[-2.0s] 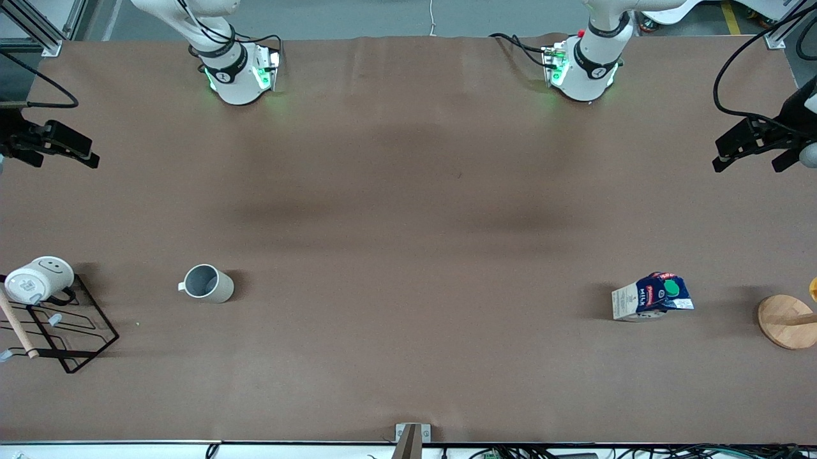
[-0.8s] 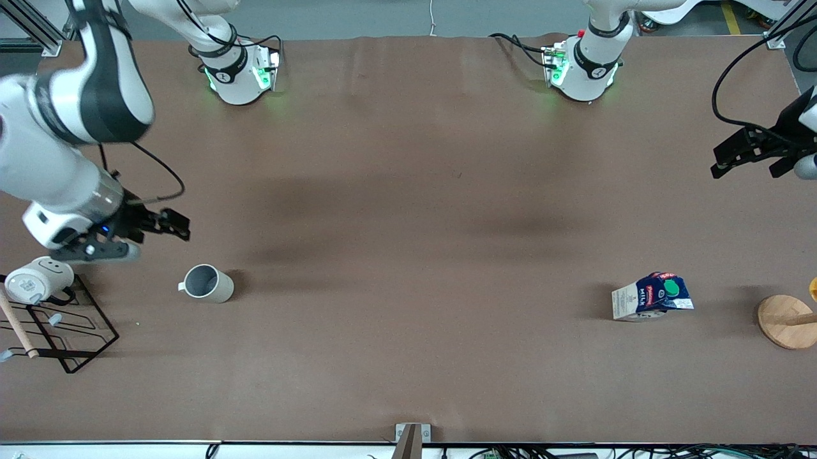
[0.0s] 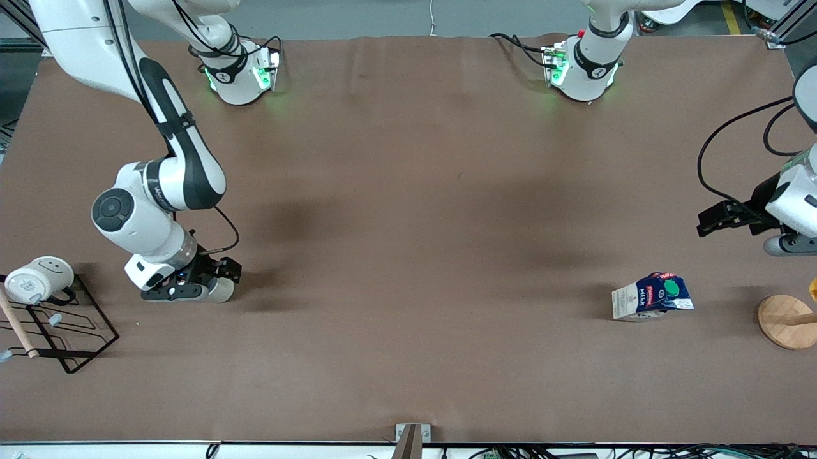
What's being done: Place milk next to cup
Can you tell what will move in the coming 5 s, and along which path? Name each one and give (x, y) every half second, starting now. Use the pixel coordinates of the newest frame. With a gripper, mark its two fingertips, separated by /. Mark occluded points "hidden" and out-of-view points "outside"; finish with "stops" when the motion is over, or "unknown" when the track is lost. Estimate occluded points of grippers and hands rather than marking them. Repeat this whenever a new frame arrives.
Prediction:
grey cup: (207, 283) (207, 283) (207, 283) (218, 287) (282, 276) (361, 261) (396, 257) (405, 266) stops
blue and white milk carton: (652, 297) (652, 297) (652, 297) (652, 297) (652, 299) (658, 304) (656, 310) (630, 302) (607, 286) (585, 274) (556, 259)
robot's left gripper: (701, 234)/(749, 232) (690, 264)/(735, 263) (672, 289)/(714, 289) (658, 295)/(698, 295) (654, 299)/(684, 300) (658, 301)/(677, 302) (655, 309)/(674, 310) (628, 300)/(648, 301) (609, 286)/(629, 286) (582, 274)/(602, 273) (555, 257)/(575, 255)
robot's right gripper: (200, 282)/(235, 280) (203, 284)/(237, 282) (210, 286)/(233, 285) (219, 293)/(221, 293) (280, 279)/(281, 279) (386, 252)/(388, 252) (407, 256)/(409, 256) (415, 267)/(417, 267) (411, 268)/(423, 271) (399, 271)/(430, 278) (372, 271)/(404, 284)

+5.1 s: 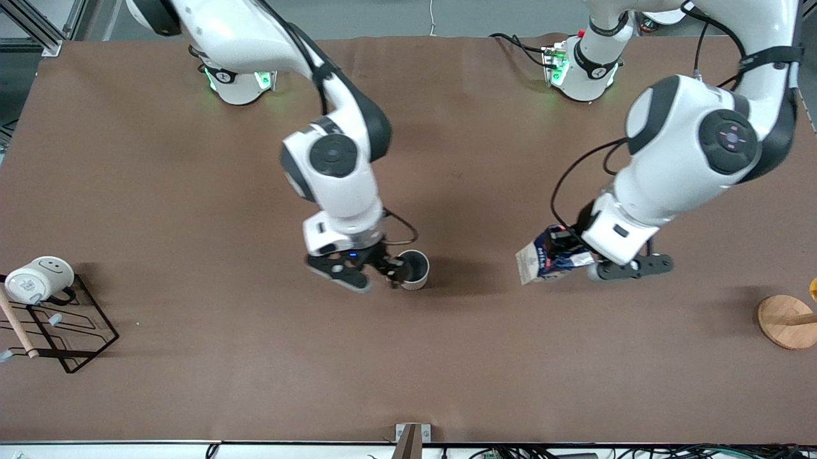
blue and white milk carton: (553, 258) (483, 230) (451, 221) (418, 212) (415, 217) (420, 223) stops
robot's left gripper: (548, 254)/(568, 252) (474, 219)/(495, 217) (423, 200)/(444, 200) (403, 201)/(422, 202) (402, 210)/(420, 211) (406, 216)/(424, 216) (400, 219)/(431, 218) (403, 209)/(444, 207) (504, 257)/(544, 241) (619, 275)/(660, 257) (674, 233)/(723, 225)
robot's right gripper: (361, 271)/(393, 285) (254, 268)/(292, 286) (132, 229)/(177, 238) (44, 181)/(96, 181) (42, 164)/(96, 157) (41, 158)/(95, 149) (38, 166)/(93, 157) stops

